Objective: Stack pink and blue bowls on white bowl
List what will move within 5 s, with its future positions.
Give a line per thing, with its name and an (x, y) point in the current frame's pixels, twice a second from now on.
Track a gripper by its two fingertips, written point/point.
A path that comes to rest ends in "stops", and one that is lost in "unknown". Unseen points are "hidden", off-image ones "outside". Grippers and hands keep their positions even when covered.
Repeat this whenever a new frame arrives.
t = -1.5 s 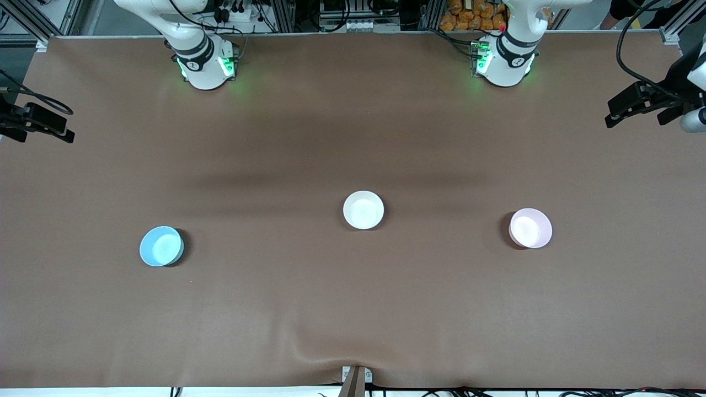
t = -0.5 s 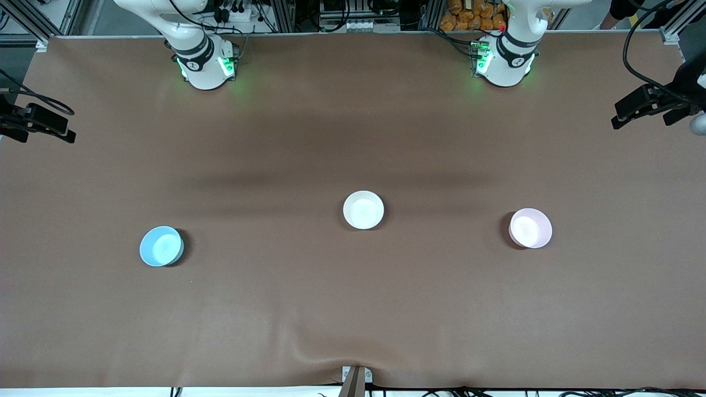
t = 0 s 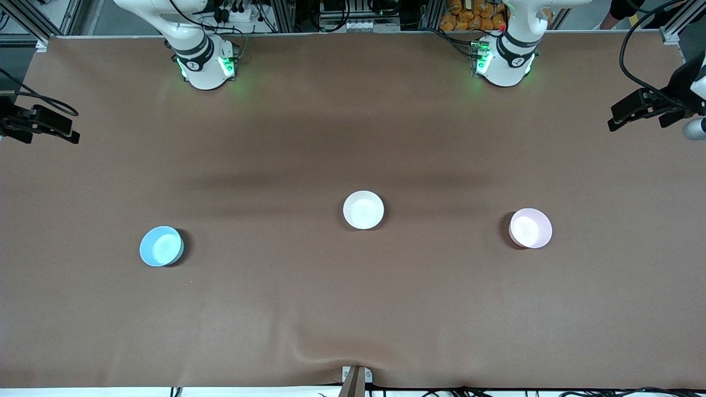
pink bowl: (531, 228) (531, 228) (531, 228) (531, 228) (531, 228) (531, 228) (531, 228) (533, 226) (530, 227) (491, 212) (417, 195)
robot's left gripper: (612, 128)/(658, 124) (607, 129)/(653, 125) (599, 136)/(643, 132) (584, 154)/(625, 150) (564, 187)/(598, 183) (550, 210)/(581, 205) (544, 223)/(567, 220) (547, 224)/(554, 223) (550, 226)/(550, 225) (515, 213)/(516, 213) (437, 196)/(438, 196)
robot's right gripper: (33, 139)/(77, 139) (38, 140)/(81, 139) (38, 140)/(81, 139) (38, 140)/(82, 140) (41, 143)/(84, 142) (43, 141)/(86, 140) (47, 134)/(89, 134) stops

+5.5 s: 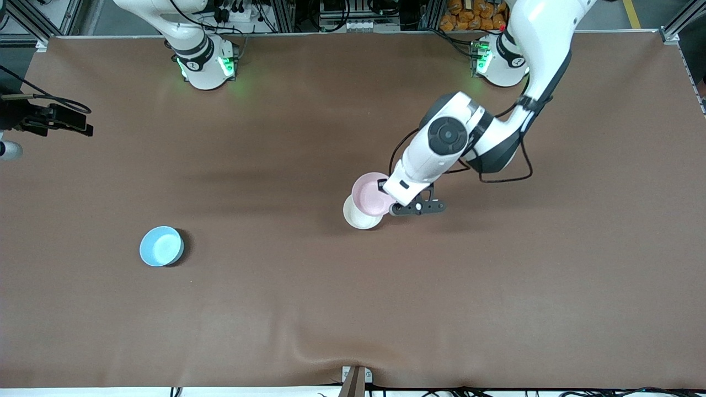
pink bowl: (373, 194) (362, 199) (362, 203) (363, 206) stops
robot's left gripper: (393, 193)/(394, 193) (379, 196)/(380, 196) (383, 202)/(383, 202) (372, 206)/(388, 204) (408, 210)/(442, 203) (449, 190)/(486, 178) (512, 174)/(555, 162) (549, 167)/(594, 155) (583, 154)/(628, 144) (580, 152)/(624, 142) (578, 152)/(622, 143)
robot's right gripper: (49, 132)/(91, 131) (52, 133)/(94, 133) (80, 150)/(117, 148) (141, 197)/(174, 194) (137, 218)/(171, 209) (151, 237)/(179, 222) (151, 252)/(174, 231) (139, 261)/(157, 235) (137, 272)/(151, 244) (147, 267)/(158, 243) (157, 257)/(158, 254)

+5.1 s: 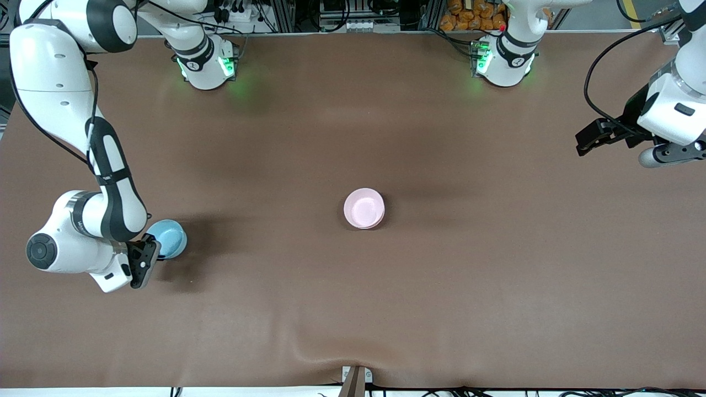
blue bowl: (165, 239) (199, 230) (252, 217) (295, 211) (323, 207) (351, 203) (360, 202) (363, 203) stops
robot's right gripper: (161, 256)/(161, 256) (191, 249)/(191, 249) (243, 235)/(243, 234) (293, 223)/(294, 222) (332, 214)/(333, 214) (339, 208)/(340, 208) (343, 207)/(344, 207) (345, 210)/(346, 210) (349, 209)/(351, 209) (337, 213)/(359, 206) (330, 216)/(358, 208)

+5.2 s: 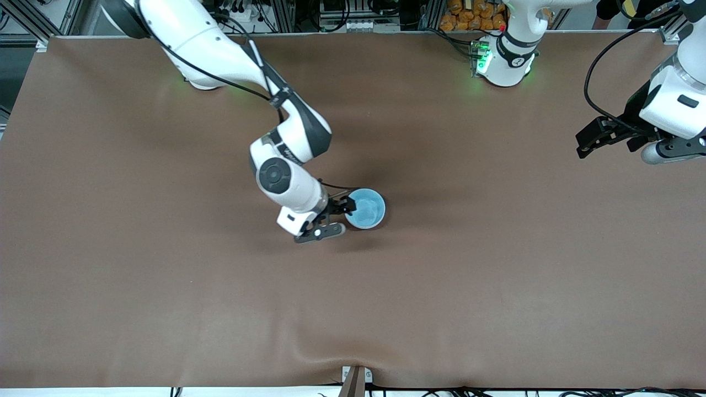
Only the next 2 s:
robot's left gripper: (581, 155)/(627, 148) (578, 159)/(623, 152) (579, 158)/(624, 151) (583, 141)/(629, 134) (581, 138)/(627, 132)
robot's right gripper: (320, 219)/(349, 212) (259, 215)/(292, 206) (124, 176)/(163, 168) (88, 149)/(134, 145) (84, 151)/(130, 147)

